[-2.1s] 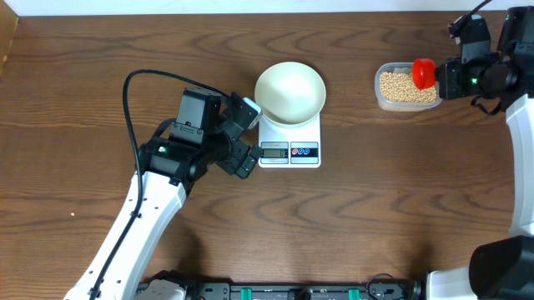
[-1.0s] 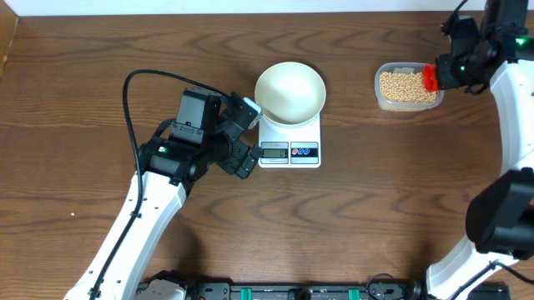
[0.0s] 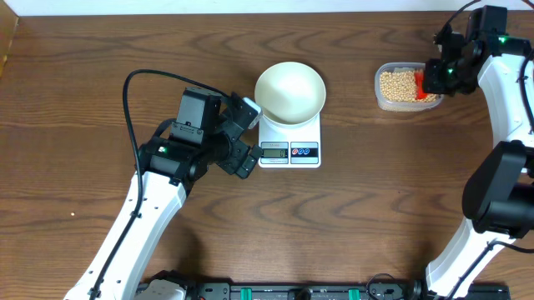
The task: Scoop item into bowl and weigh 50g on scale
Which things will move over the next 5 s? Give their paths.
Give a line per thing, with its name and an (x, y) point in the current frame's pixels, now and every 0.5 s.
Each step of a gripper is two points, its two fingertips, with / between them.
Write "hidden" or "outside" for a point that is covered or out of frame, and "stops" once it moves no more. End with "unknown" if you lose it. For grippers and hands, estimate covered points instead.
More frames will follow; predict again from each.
red measuring scoop: (421, 84) (416, 86) (413, 86) (415, 86) (416, 86) (421, 80) (426, 72) (431, 64) (399, 66) (358, 70) (316, 74)
robot's right gripper: (424, 85)/(424, 85) (415, 88)/(415, 88) (411, 89)/(411, 89) (415, 92)/(415, 92) (430, 91)/(430, 91) (445, 85)/(445, 85) (462, 85)/(462, 85) (460, 75)/(460, 75) (414, 70)/(414, 70) (375, 70)/(375, 70) (342, 78)/(342, 78)

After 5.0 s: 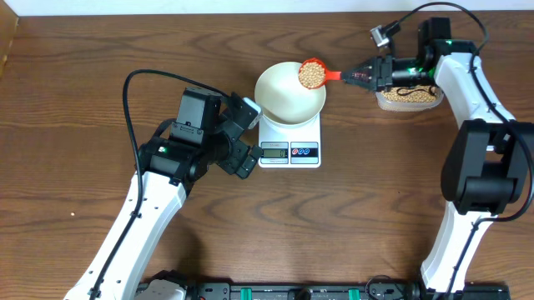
red measuring scoop: (316, 74) (310, 86) (303, 97) (299, 95) (294, 88) (309, 69) (355, 43) (399, 55) (421, 77) (412, 81) (409, 83)
robot's right gripper: (342, 78)/(342, 78) (330, 87)/(330, 87) (322, 96)/(322, 96) (314, 91)/(314, 91) (304, 95)/(304, 95) (303, 84)/(303, 84) (347, 46)/(347, 46) (444, 58)/(444, 58) (436, 78)/(436, 78) (418, 81)/(418, 81) (410, 85)/(410, 85)

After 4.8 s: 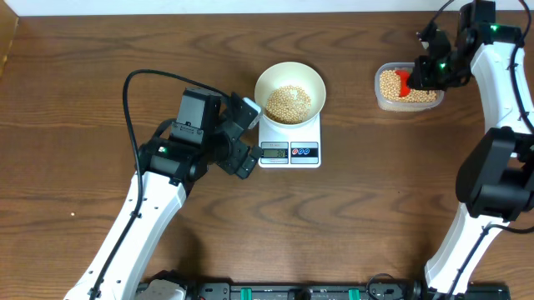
red measuring scoop: (405, 83) (416, 84) (426, 76) (428, 63) (399, 62) (355, 71) (310, 81) (301, 83) (300, 84) (300, 85) (295, 88)
robot's right gripper: (409, 84)/(409, 84) (430, 84)/(430, 84) (446, 80)/(446, 80) (452, 68)/(452, 68) (423, 59)/(423, 59) (365, 65)/(365, 65) (327, 80)/(327, 80) (316, 85)/(316, 85) (312, 88)/(312, 88) (313, 85)/(313, 85) (308, 88)/(308, 88)

